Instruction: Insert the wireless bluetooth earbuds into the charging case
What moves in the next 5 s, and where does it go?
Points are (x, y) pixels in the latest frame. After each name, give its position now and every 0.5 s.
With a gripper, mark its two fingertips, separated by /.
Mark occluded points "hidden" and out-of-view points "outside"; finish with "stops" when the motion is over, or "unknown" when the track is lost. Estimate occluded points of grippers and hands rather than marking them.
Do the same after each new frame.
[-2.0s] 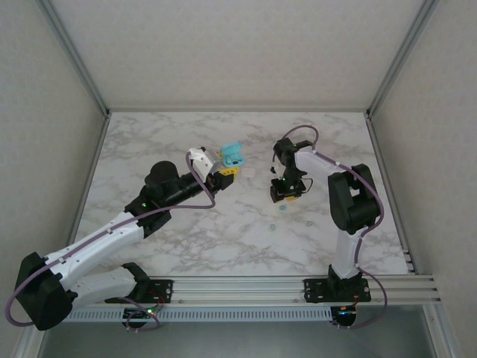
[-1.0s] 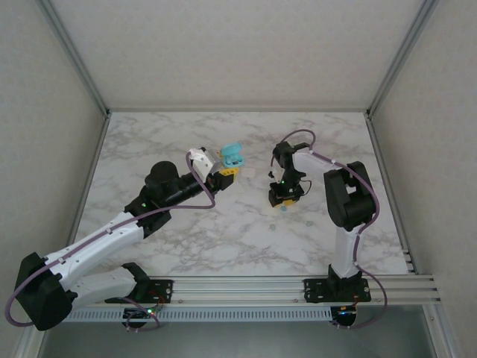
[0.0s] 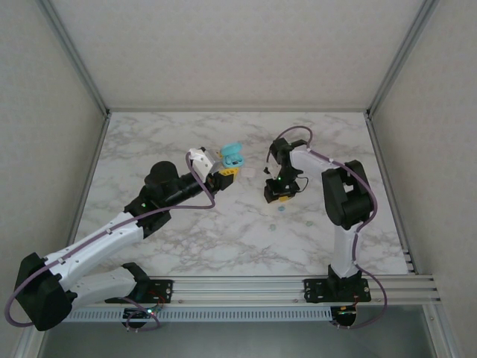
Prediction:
blue charging case: (233, 155) (233, 155) (233, 156) (233, 156) (233, 156) (235, 158) (240, 161) (243, 160) stops
blue earbud: (281, 208) (282, 210) (282, 210) (282, 210) (283, 208) (274, 193) (259, 170) (252, 164) stops
robot's left gripper: (230, 158)/(236, 167) (230, 158)/(236, 167) (230, 159)/(236, 167) (230, 159)/(236, 167) (230, 159)/(236, 167) (230, 159)/(236, 167) (236, 163)/(242, 171) (241, 162)/(246, 171) stops
robot's right gripper: (271, 203)/(280, 201) (274, 209)/(284, 208) (277, 210)/(285, 208) (279, 210)/(285, 209) (281, 210)/(285, 209) (274, 176)/(278, 177) (258, 161)/(260, 162) (253, 160)/(255, 161) (251, 158)/(253, 159) (250, 160)/(253, 161) (251, 160)/(256, 161)

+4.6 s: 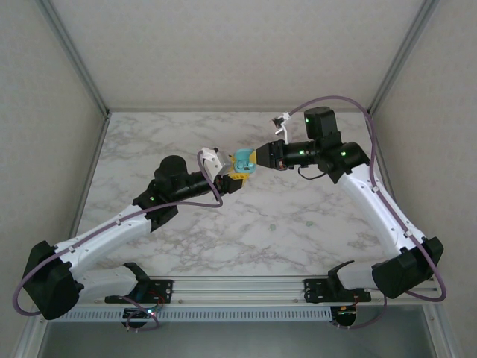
blue charging case: (244, 161) (244, 161) (244, 161) (244, 161) (243, 160) (243, 160) (244, 160) (247, 160) (257, 166) (266, 176) (268, 183)
robot's left gripper: (243, 163)/(248, 172) (243, 163)/(248, 172) (243, 163)/(248, 173) (243, 164)/(248, 173) (243, 162)/(248, 171) (242, 157)/(247, 167) (243, 158)/(248, 167) (243, 157)/(249, 169) (232, 159)/(244, 174) (204, 156)/(222, 168) (190, 163)/(209, 171)
robot's right gripper: (251, 160)/(254, 161) (251, 159)/(257, 160) (258, 146)/(265, 149) (248, 144)/(258, 148) (249, 159)/(257, 163) (247, 158)/(250, 165) (245, 158)/(247, 163) (246, 158)/(248, 162) (264, 156)/(267, 160) (265, 180)/(270, 184) (267, 179)/(273, 183)

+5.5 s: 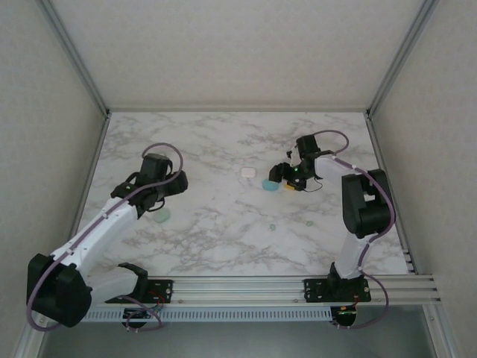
mint green charging case: (162, 216) (162, 216) (163, 218) (164, 220) (166, 220) (166, 220) hidden hidden (238, 180) stops
robot's left gripper: (160, 183)/(181, 179) (150, 209)/(174, 204) (159, 213)/(181, 211) (158, 219)/(176, 217) (160, 220)/(174, 219) (162, 222)/(172, 221) (191, 184)/(200, 187) (226, 179)/(230, 189) (234, 178)/(237, 189) stops
robot's right gripper: (271, 181)/(285, 186) (275, 171)/(290, 176) (275, 178)/(290, 184) (275, 179)/(291, 184) (275, 179)/(290, 185) (275, 179)/(290, 185) (274, 168)/(286, 175) (261, 162)/(268, 168) (243, 175)/(250, 179) (237, 178)/(244, 182) (235, 180)/(240, 183)

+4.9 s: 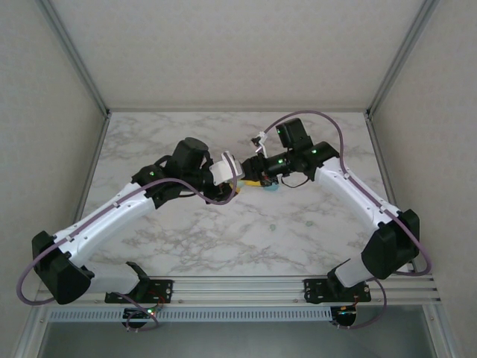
mint green charging case: (239, 180) (240, 171) (240, 153) (238, 142) (237, 142) (238, 144) (240, 151) (240, 155) (239, 153) (238, 147) (237, 146)
robot's left gripper: (234, 178)/(238, 189) (231, 172)/(237, 189) (214, 149)/(227, 167) (229, 140)/(240, 158) (233, 138)/(240, 152) (236, 144)/(241, 152) (238, 152)/(241, 160) (238, 155)/(241, 163) (236, 149)/(243, 164) (234, 143)/(240, 158) (234, 143)/(240, 157)
robot's right gripper: (236, 179)/(241, 182) (236, 178)/(240, 180) (247, 150)/(247, 153) (243, 139)/(243, 144) (242, 138)/(241, 144) (242, 142)/(242, 149) (245, 157)/(248, 162) (245, 157)/(248, 162) (245, 155)/(246, 158) (244, 147)/(244, 150) (244, 146)/(244, 150)

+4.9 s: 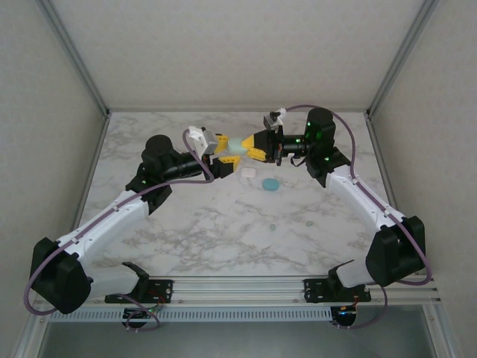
mint green charging case: (237, 146) (238, 147) (239, 148) (240, 149) (243, 151) (247, 153) (248, 154) (244, 153) (241, 152) (238, 152) (237, 153)
robot's left gripper: (234, 143)/(240, 157) (235, 144)/(240, 155) (237, 145)/(242, 158) (238, 147)/(242, 157) (241, 149)/(245, 159) (247, 153)/(250, 162) (247, 156)/(251, 165) (248, 159)/(251, 168) (240, 158)/(244, 167) (236, 155)/(240, 164) (234, 157)/(238, 165)
robot's right gripper: (244, 146)/(244, 149) (244, 148)/(244, 151) (246, 149)/(246, 152) (246, 149)/(246, 152) (249, 148)/(253, 154) (254, 162)/(263, 161) (255, 161)/(266, 160) (257, 150)/(269, 151) (295, 161)/(308, 164) (293, 214)/(300, 218) (309, 213)/(318, 220)

